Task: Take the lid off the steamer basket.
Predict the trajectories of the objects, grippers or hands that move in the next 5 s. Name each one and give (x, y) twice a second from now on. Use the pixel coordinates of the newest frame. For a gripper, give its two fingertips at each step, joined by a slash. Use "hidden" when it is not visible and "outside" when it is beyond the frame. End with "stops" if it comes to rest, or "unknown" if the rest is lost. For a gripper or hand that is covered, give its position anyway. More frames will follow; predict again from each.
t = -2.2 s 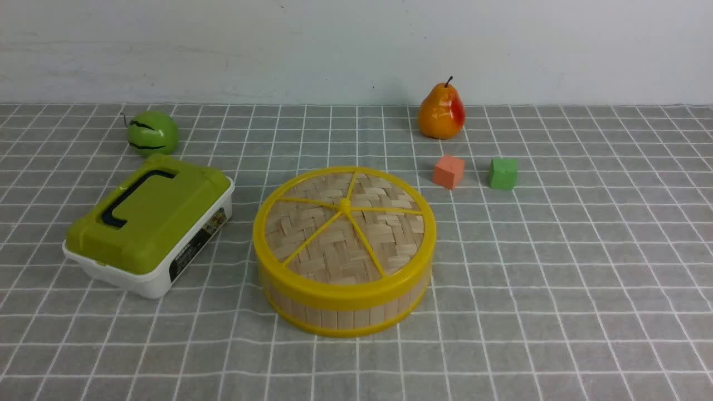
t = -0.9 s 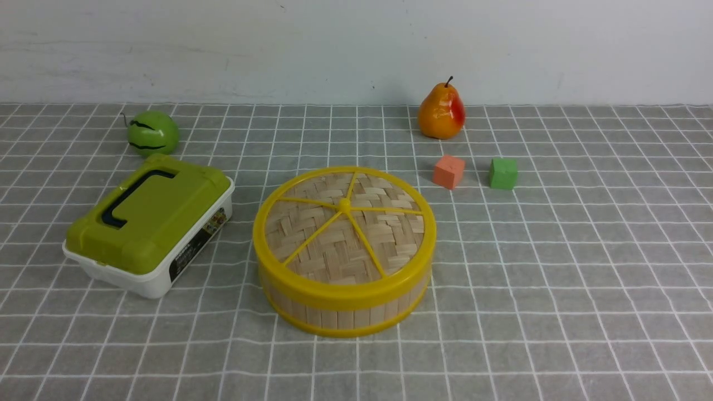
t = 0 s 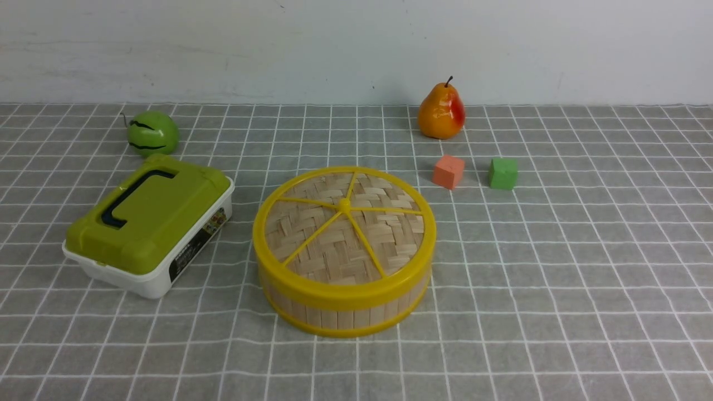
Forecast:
woven steamer lid with yellow rim: (345, 235) (345, 235) (345, 235) (345, 235) (345, 235) (345, 235) (345, 235) (346, 237) (436, 221) (548, 202) (578, 224)
robot's right gripper: outside outside outside (669, 115)/(671, 114) (452, 141)/(454, 139) (357, 178)/(370, 167) (323, 207)/(352, 188) (337, 205)/(344, 201) (331, 132)/(339, 128) (496, 57)/(506, 52) (569, 215)/(578, 213)

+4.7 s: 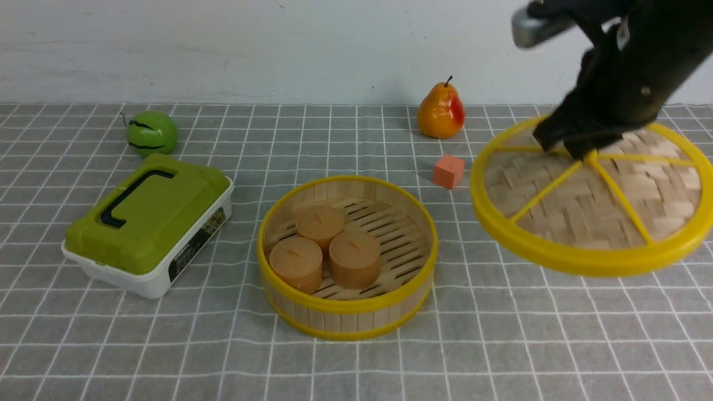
woven steamer lid with yellow rim: (593, 194) (568, 245) (553, 275) stops
robot's right gripper: (568, 137)/(577, 132) (557, 231)/(565, 229) (539, 235)/(577, 225) (647, 106)/(664, 102) outside outside outside outside outside stops

